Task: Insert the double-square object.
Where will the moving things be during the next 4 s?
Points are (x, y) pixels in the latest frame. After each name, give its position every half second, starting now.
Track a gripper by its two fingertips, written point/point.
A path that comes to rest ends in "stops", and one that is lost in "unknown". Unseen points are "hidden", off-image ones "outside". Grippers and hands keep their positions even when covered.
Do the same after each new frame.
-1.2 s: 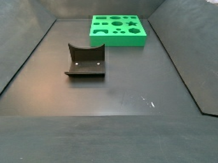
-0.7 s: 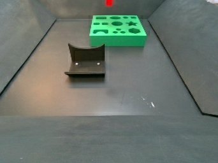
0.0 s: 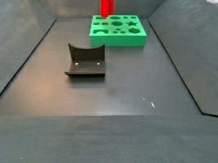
red double-square peg: (108, 2) (100, 7) (100, 11) (99, 11) (98, 11) (100, 11) (100, 14) (100, 16) (100, 18)
robot gripper: outside (103, 4)/(97, 3) (100, 9)/(99, 7) (99, 8)/(99, 7) (97, 8)/(98, 7) (99, 9)/(100, 7) (99, 11)/(101, 9) (99, 14)/(101, 12) (99, 16)/(101, 14)

